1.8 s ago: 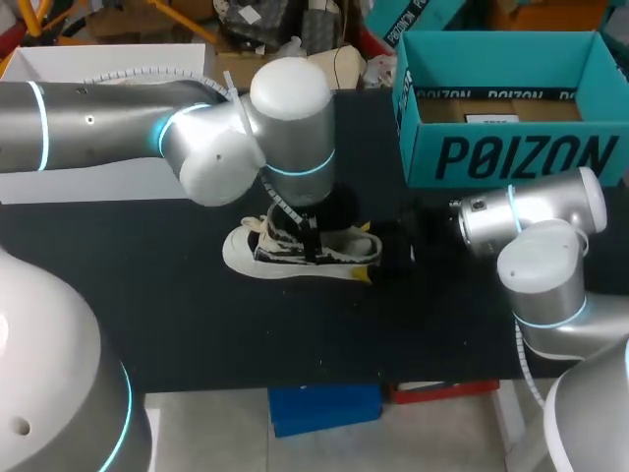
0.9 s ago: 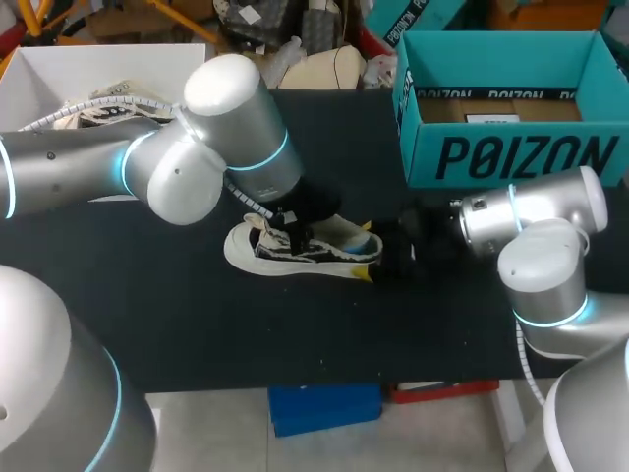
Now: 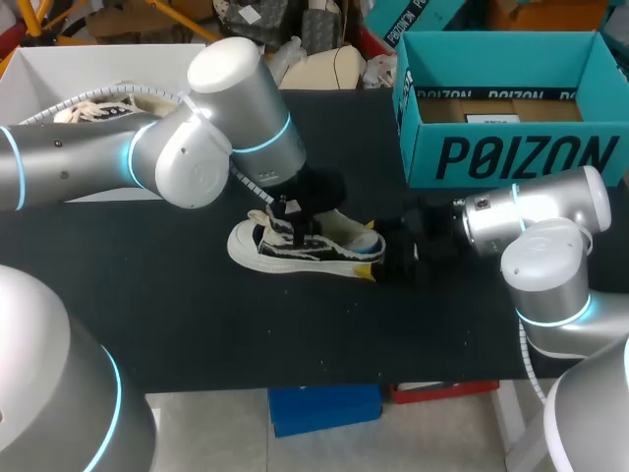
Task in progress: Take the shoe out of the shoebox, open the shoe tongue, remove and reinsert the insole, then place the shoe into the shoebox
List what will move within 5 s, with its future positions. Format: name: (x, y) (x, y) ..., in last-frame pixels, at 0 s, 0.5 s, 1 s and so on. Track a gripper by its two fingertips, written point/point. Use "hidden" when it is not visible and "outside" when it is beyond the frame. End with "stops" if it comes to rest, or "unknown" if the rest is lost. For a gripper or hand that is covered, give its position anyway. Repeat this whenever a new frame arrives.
blue and white insole: (311, 247) (313, 248) (316, 249) (317, 250) (317, 251) (317, 251) (317, 251) (323, 248) (350, 220) (344, 197) (334, 183)
robot's left gripper: (324, 248)/(324, 249) (326, 237)/(326, 238) (332, 245)/(332, 246) (338, 238)/(334, 260) (346, 236)/(344, 267) (361, 234)/(360, 260) (370, 235)/(369, 253) (371, 241)/(371, 246) (393, 206)/(393, 212) (381, 164)/(381, 168) (363, 156)/(364, 159)

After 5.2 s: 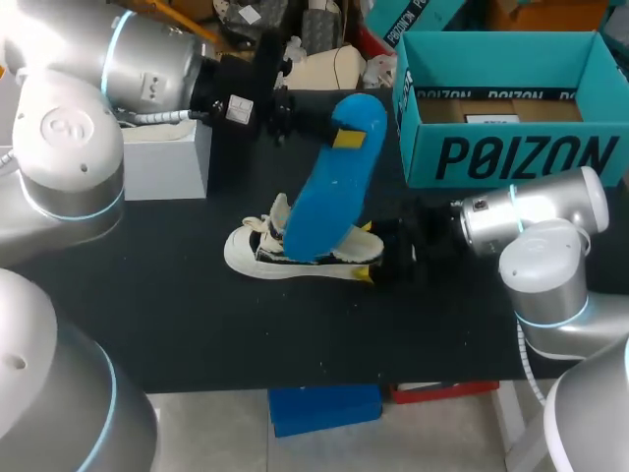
blue and white insole: (335, 180) (365, 153) (379, 124) stops
robot's left gripper: (364, 136)/(364, 139) (375, 86)/(375, 88) (388, 51)/(387, 52) stops
robot's right gripper: (351, 274)/(353, 243) (351, 274)/(353, 243) (351, 274)/(353, 243) (352, 277)/(354, 244) (361, 277)/(368, 242) (354, 278)/(359, 240) (352, 270)/(355, 233) (349, 265)/(351, 228) stops

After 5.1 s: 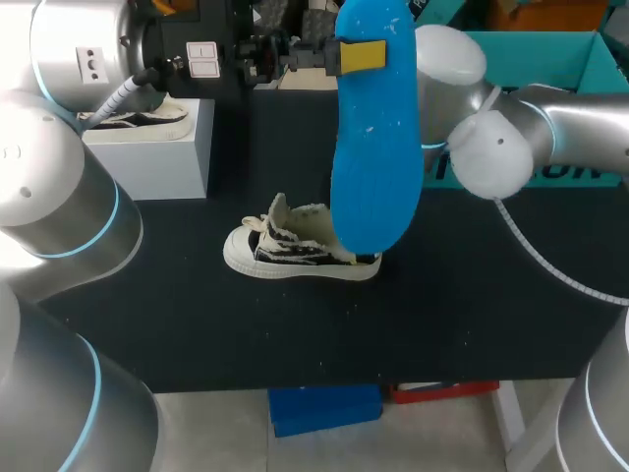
robot's right gripper: (354, 265)/(353, 226) (368, 268)/(369, 229) (372, 269)/(374, 230) (371, 273)/(372, 234) (381, 268)/(383, 229) (377, 247)/(377, 217) (345, 237)/(344, 209) (324, 239)/(325, 210) (316, 241)/(318, 223) (319, 233)/(319, 232) (321, 234)/(321, 233)

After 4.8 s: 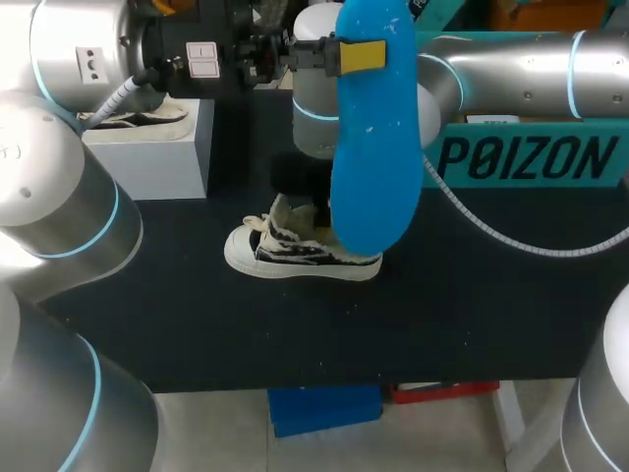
black and white canvas sneaker: (304, 245) (311, 218) (331, 182) (330, 181) (323, 188) (320, 202) (329, 216) stops
robot's right gripper: (319, 233)/(319, 232) (328, 214)/(328, 213) (358, 174)/(358, 174) (357, 176)/(358, 176) (349, 190)/(349, 190) (343, 204)/(343, 204) (338, 210)/(357, 212) (310, 170)/(357, 182) (315, 160)/(358, 165) (321, 140)/(357, 161) (334, 144)/(360, 173)

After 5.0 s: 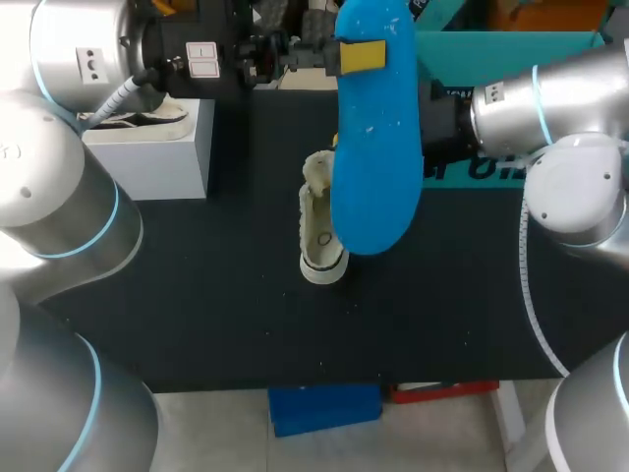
blue and white insole: (376, 122) (378, 123) (380, 125) (381, 133) (381, 171) (380, 185) (366, 226) (359, 247) (355, 259) (349, 266) (343, 266)
robot's left gripper: (384, 50)/(383, 51) (384, 50)/(383, 51) (384, 50)/(383, 51) (397, 93)/(397, 99) (401, 144)/(402, 151) (400, 154)/(401, 162) (381, 226)/(382, 233) (382, 238)/(382, 245) (365, 288)/(365, 294) (360, 299)/(361, 304) (348, 319)/(349, 322)
robot's right gripper: (334, 144)/(360, 173) (346, 148)/(359, 180) (357, 145)/(358, 176) stops

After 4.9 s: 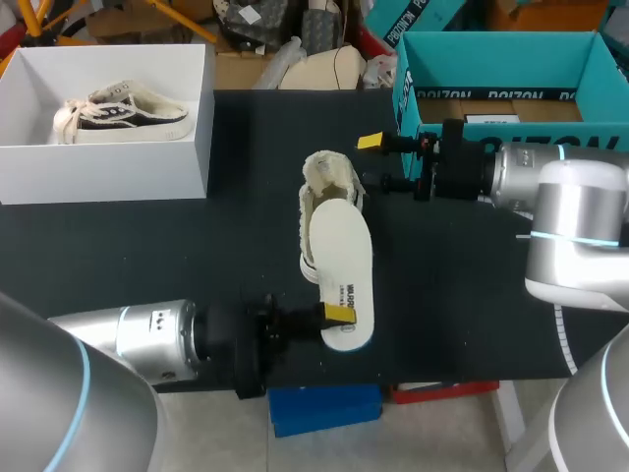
blue and white insole: (343, 273) (341, 237) (338, 201) (340, 192) stops
robot's left gripper: (354, 317)/(354, 320) (342, 296)/(341, 299) (348, 244)/(348, 247) (350, 231)/(350, 233) (350, 231)/(350, 233) (350, 231)/(350, 233) (349, 231)/(349, 233) (331, 226)/(322, 240) (319, 221)/(292, 230) (323, 229)/(284, 228) (350, 224)/(302, 229)
robot's right gripper: (358, 145)/(359, 176) (357, 145)/(358, 176) (357, 145)/(359, 176) (357, 145)/(359, 176) (354, 157)/(354, 190) (344, 181)/(346, 194) (339, 185)/(341, 189) stops

